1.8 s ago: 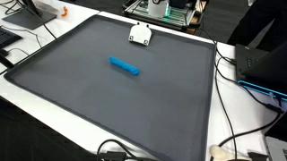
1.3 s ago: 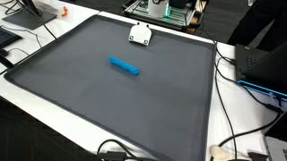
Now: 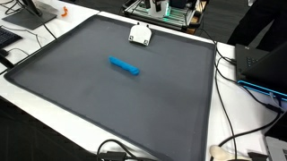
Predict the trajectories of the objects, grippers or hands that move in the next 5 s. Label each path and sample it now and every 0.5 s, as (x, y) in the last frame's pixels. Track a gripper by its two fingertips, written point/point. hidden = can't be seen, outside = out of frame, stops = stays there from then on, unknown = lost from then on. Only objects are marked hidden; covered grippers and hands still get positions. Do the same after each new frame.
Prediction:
gripper: (149, 9)/(158, 12) (150, 14)/(154, 17) (148, 19)/(149, 24) (144, 25)/(143, 31) (143, 27)/(142, 33) (142, 27)/(141, 33) (141, 26)/(139, 31) (142, 25)/(140, 30) (142, 25)/(140, 30) (143, 26)/(141, 32) (144, 27)/(142, 33)

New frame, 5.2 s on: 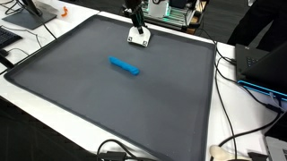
white dough scraper: (139, 36) (139, 36) (139, 36) (138, 35) (139, 36) (139, 36) (138, 34) (137, 31) (138, 24) (143, 15) (145, 16)
gripper: (144, 28)/(142, 34) (144, 30)/(143, 34) (143, 32)/(143, 34) (142, 32)/(142, 33) (144, 31)/(142, 35) (144, 32)/(142, 36) (142, 33)/(142, 34) (141, 32)/(141, 32) (142, 24)/(142, 25) (147, 10)/(148, 11) (150, 13)/(151, 14)

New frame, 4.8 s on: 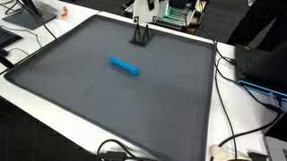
white dough scraper: (146, 12) (144, 23) (143, 25) (142, 31) (138, 41) (133, 52) (132, 58) (131, 62) (131, 65) (130, 66) (131, 68)
gripper: (149, 9)/(151, 9) (146, 19)/(148, 20) (145, 21)/(147, 21) (144, 25)/(146, 26) (138, 39)/(140, 39) (134, 48)/(136, 49) (133, 52)/(135, 53) (133, 55)/(135, 56) (132, 58)/(134, 59) (133, 60)/(134, 60) (132, 61)/(134, 62)

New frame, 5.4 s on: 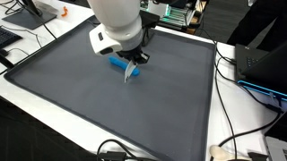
white dough scraper: (131, 68) (131, 68) (132, 67) (133, 64) (135, 63) (135, 63) (135, 63) (134, 64) (132, 64) (130, 64) (128, 61)
gripper: (133, 62)/(134, 63) (133, 61)/(135, 62) (133, 60)/(135, 61) (135, 57)/(136, 58) (136, 55)/(138, 55) (136, 55)/(138, 55) (136, 54)/(137, 55) (136, 55)/(137, 56) (134, 57)/(136, 58) (131, 56)/(133, 56) (130, 52)/(131, 52)

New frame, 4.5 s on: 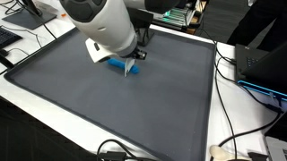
white dough scraper: (130, 64) (128, 61) (126, 57) (124, 53) (123, 53) (123, 57) (123, 61) (123, 63) (124, 64) (125, 63) (126, 61)
gripper: (131, 56)/(133, 57) (130, 52)/(131, 52) (129, 48)/(131, 49) (124, 42)/(126, 43) (125, 45)/(126, 46) (124, 49)/(126, 50) (124, 53)/(126, 53) (125, 55)/(126, 56) stops

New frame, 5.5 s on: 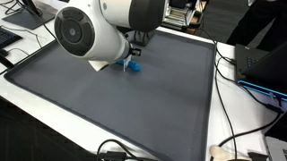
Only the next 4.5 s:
white dough scraper: (127, 60) (127, 60) (127, 60) (127, 60) (125, 57) (123, 52) (120, 47) (118, 47) (118, 52) (117, 56)
gripper: (128, 52)/(130, 52) (128, 52)/(130, 52) (128, 54)/(130, 54) (124, 60)/(129, 61) (125, 65)/(125, 65) (123, 61)/(124, 61) (118, 52)/(119, 52) (116, 52)/(117, 52) (116, 57)/(116, 57) (115, 60)/(116, 61)

